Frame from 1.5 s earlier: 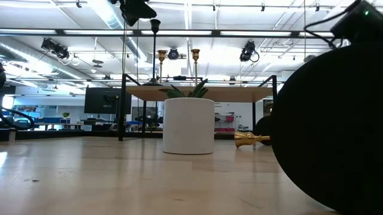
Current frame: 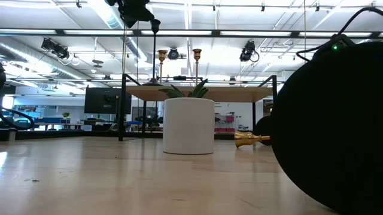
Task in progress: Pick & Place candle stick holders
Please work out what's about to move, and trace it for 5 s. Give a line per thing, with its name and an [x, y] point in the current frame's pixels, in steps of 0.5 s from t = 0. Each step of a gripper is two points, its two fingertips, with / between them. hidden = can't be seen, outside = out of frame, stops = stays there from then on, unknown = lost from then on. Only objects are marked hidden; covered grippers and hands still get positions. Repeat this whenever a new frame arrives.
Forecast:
black candlestick holder: [284, 133] [286, 133] [287, 133] [291, 133] [291, 133] hidden hidden [291, 132] [291, 132] hidden [285, 113]
wooden shelf with black frame: [198, 105] [198, 105] [198, 105] [196, 105] [196, 105] [196, 105] [196, 105] [196, 105] [196, 105] [196, 105] [186, 106]
black candlestick holder: [154, 54] [154, 54] [154, 54] [153, 54] [152, 54] [152, 54] [152, 54] [152, 54] [152, 54] [152, 54] [143, 55]
gold candlestick holder: [161, 72] [161, 72] [161, 72] [160, 72] [160, 72] [160, 72] [160, 72] [160, 72] [160, 72] [160, 72] [153, 73]
gold candlestick holder: [197, 72] [197, 72] [197, 72] [196, 72] [195, 72] [194, 72] [194, 72] [194, 72] [194, 72] [194, 72] [187, 72]
robot's left gripper: [153, 19]/[147, 4] [152, 20]/[146, 5] [150, 22]/[144, 8] [149, 24]/[143, 9] stops
robot's right gripper: [284, 121]/[293, 131] [282, 128]/[291, 138] [280, 132]/[287, 139] [282, 140]/[284, 141] [284, 143]/[284, 143] [287, 144]/[288, 145] [281, 134]/[288, 139] [278, 132]/[284, 137] [275, 128]/[280, 134] [272, 134]/[278, 140] [269, 144]/[270, 144]

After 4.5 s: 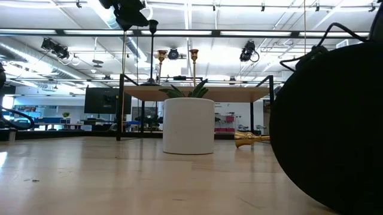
black candlestick holder: hidden [285, 113] [290, 105] [300, 81] [284, 42] [284, 13] [256, 2] [218, 8] [194, 16] [191, 18] [188, 40]
wooden shelf with black frame: [196, 105] [186, 106] stops
black candlestick holder: [152, 54] [143, 55] stops
robot's left gripper: [147, 25]/[142, 10] [147, 26]/[141, 11] [146, 26]/[141, 11] [147, 28]/[143, 14] [156, 21]/[153, 7] [157, 22]/[156, 10] stops
robot's right gripper: [272, 134]/[278, 140] [269, 144]/[270, 144] [274, 128]/[274, 128] [272, 92]/[272, 92] [268, 36]/[268, 36] outside outside outside [182, 9]/[182, 9] [180, 12]/[180, 13] [181, 22]/[181, 24]

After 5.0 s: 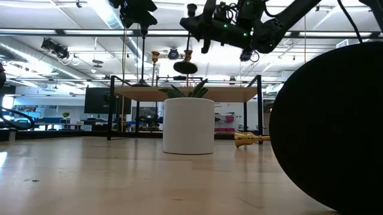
black candlestick holder: [188, 39] [188, 47] [187, 53] [187, 55] [187, 56] [188, 55] stops
robot's right gripper: [181, 21]/[181, 23] [179, 31]/[179, 33] [178, 37]/[178, 38] [178, 40]/[178, 42] [177, 42]/[177, 43] [175, 41]/[177, 45] [175, 41]/[178, 48] [178, 38]/[181, 45] [177, 40]/[181, 47] [177, 41]/[182, 50] [177, 43]/[183, 53]

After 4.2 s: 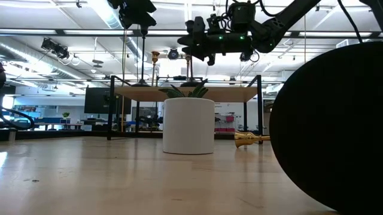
robot's right gripper: [177, 41]/[182, 49] [176, 42]/[182, 51] [177, 45]/[184, 54] [176, 39]/[183, 48] [176, 38]/[183, 48] [177, 40]/[184, 48] [181, 34]/[188, 43] [173, 26]/[180, 36] [171, 23]/[178, 33] [174, 13]/[180, 24] outside/[190, 8]

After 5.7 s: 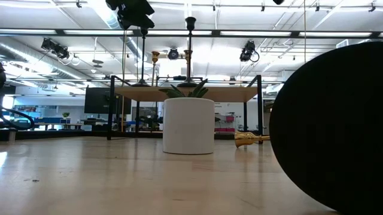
gold candlestick holder: [286, 138] [286, 138] [286, 138] [286, 138] [286, 138] [286, 138] [287, 137] [282, 112] [274, 69] [260, 25] [247, 20]
robot's right gripper: outside [294, 30]/[286, 49] [287, 94]/[281, 94] [287, 132]/[283, 129] [278, 131]/[275, 130] [283, 153]/[280, 150] [282, 153]/[280, 151] [281, 152]/[281, 152] [269, 120]/[269, 120] [236, 14]/[236, 14] [225, 5]/[225, 5]

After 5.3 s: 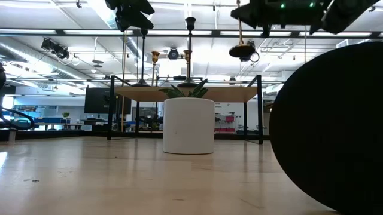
gold candlestick holder: [241, 22] [235, 39] [229, 56] [225, 67] stops
robot's right gripper: [230, 14]/[231, 14] [222, 35]/[222, 35] [215, 51]/[215, 51] [217, 59]/[217, 59] [218, 62]/[218, 62] [217, 64]/[218, 65] [216, 63]/[219, 65] [214, 61]/[220, 66] [216, 54]/[222, 59] [231, 38]/[236, 43] [259, 2]/[253, 19]

